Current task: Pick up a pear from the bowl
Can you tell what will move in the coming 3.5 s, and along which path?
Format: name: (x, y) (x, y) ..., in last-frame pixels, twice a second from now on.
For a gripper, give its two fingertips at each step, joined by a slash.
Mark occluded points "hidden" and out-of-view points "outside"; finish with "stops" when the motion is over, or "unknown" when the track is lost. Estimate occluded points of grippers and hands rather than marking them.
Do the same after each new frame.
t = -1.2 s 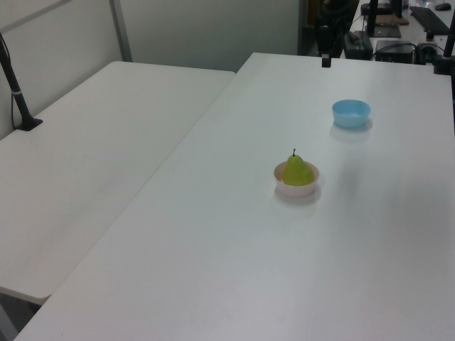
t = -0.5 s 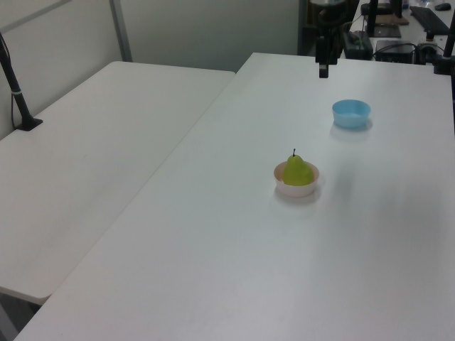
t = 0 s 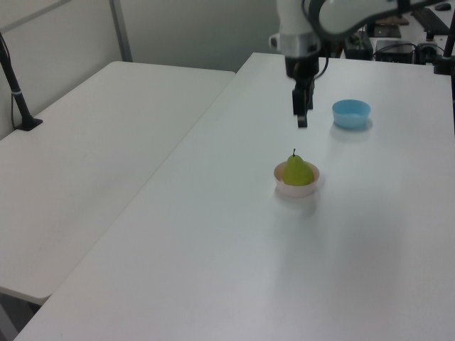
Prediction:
green pear: (297, 173) (297, 173) (297, 173) (294, 165) (296, 135) (305, 108) (308, 120) (303, 140)
gripper: (309, 112)/(303, 129) (301, 143)/(297, 162) (300, 162)/(298, 182) (300, 166)/(299, 181) (301, 128)/(299, 141) (316, 95)/(312, 105) (315, 115)/(311, 125) (311, 127)/(305, 142)

